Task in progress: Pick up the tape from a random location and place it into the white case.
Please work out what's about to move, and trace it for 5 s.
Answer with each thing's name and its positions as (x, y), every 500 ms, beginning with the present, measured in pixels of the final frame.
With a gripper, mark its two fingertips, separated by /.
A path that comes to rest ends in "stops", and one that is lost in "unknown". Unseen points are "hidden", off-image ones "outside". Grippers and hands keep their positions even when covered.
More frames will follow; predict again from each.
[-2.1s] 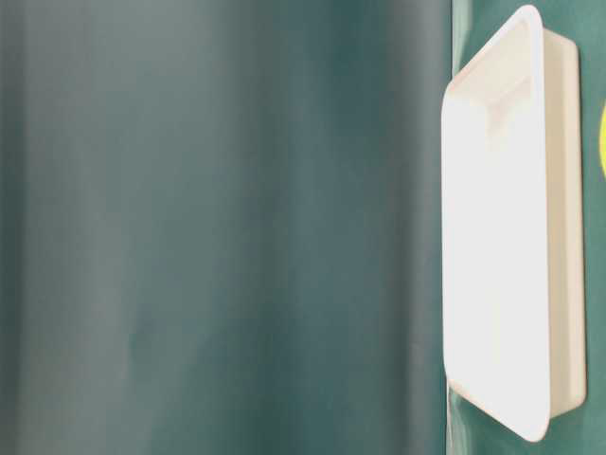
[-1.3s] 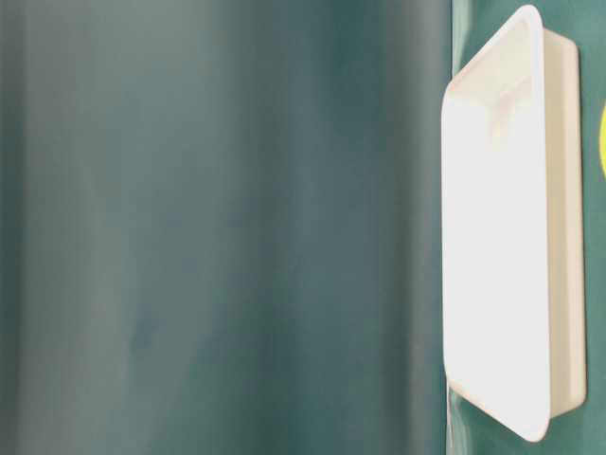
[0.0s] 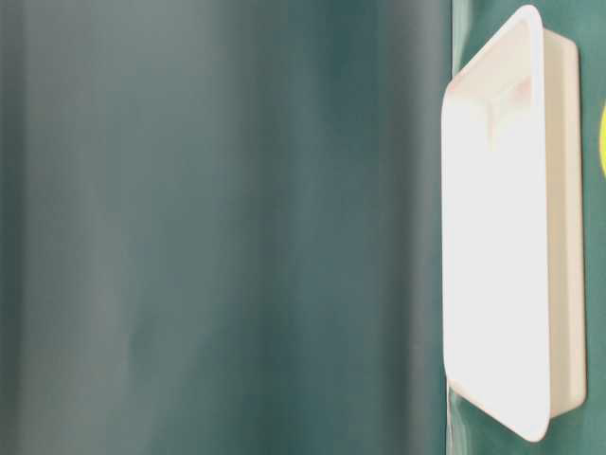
robot's left gripper: outside outside (99, 231)/outside outside outside outside outside outside outside outside outside

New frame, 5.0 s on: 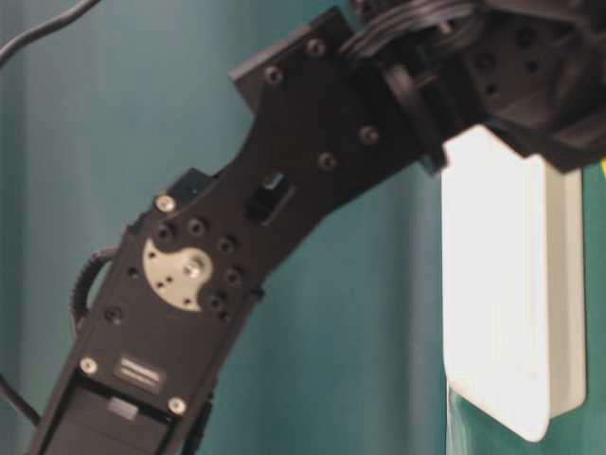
white tape roll: hidden hidden hidden hidden hidden hidden hidden (343, 33) (323, 28) (322, 32) (318, 67)
robot's left gripper: outside outside outside outside outside outside outside outside outside outside (279, 32)/(279, 21)

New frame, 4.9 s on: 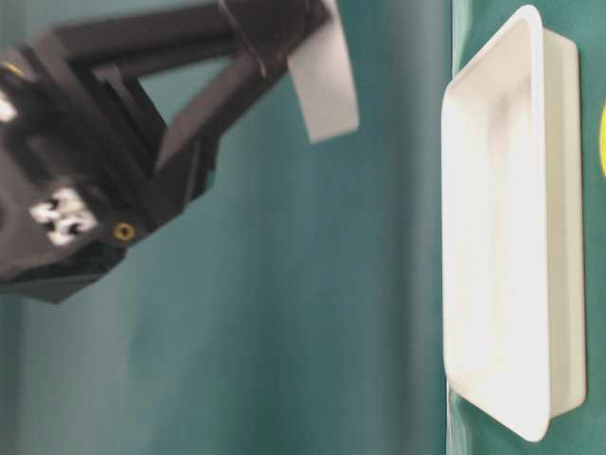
white tape roll: (320, 57) (297, 144) (296, 230) (320, 236) (345, 241) (386, 245) (485, 251) (507, 257) stops
robot's left gripper: (281, 20)/(281, 8) (282, 133)/(283, 124) (286, 215)/(287, 206) (288, 225)/(289, 216) (291, 226)/(292, 217) (382, 229)/(387, 220) (503, 238)/(513, 230) (506, 240)/(516, 232) (492, 249)/(530, 218) (432, 253)/(461, 222) (276, 278)/(279, 253)

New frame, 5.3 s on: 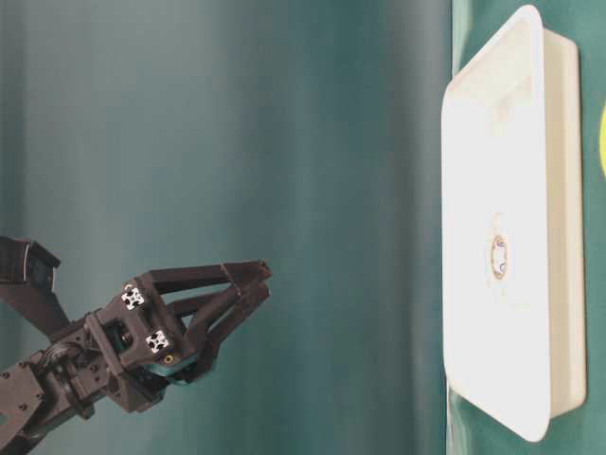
robot's left gripper: (255, 283)/(253, 259) (252, 249)/(247, 246) (259, 275)/(256, 280) (206, 391)/(188, 427) outside outside outside outside outside outside outside
robot's right gripper: outside outside outside outside outside outside outside outside/(337, 15) (361, 61)/(335, 106) (373, 120)/(345, 151) (407, 99)/(377, 131)

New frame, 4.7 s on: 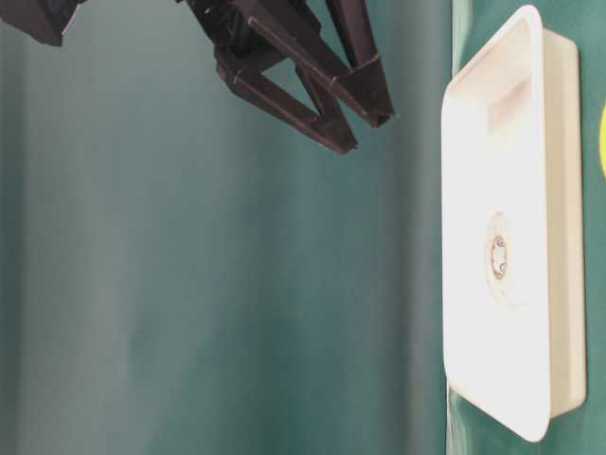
robot's right gripper: (383, 114)/(353, 147) (431, 87)/(400, 117) (513, 60)/(465, 87) (538, 48)/(482, 76) (533, 56)/(481, 77) (521, 90)/(485, 79) (503, 165)/(483, 119) (508, 158)/(489, 105) (509, 159)/(490, 105) (592, 175)/(554, 110) outside

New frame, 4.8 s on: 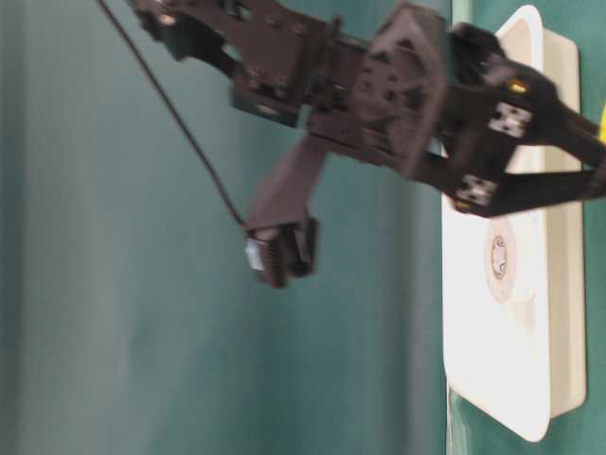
yellow tape roll: (604, 141) (604, 141) hidden hidden hidden (586, 148) (466, 135) (349, 112) (299, 99) (297, 98) (292, 104)
robot's right gripper: outside outside outside outside outside outside (499, 173)/(490, 144) (340, 139)/(339, 113) (310, 131)/(310, 105) (310, 132)/(309, 107) (306, 137)/(304, 112)

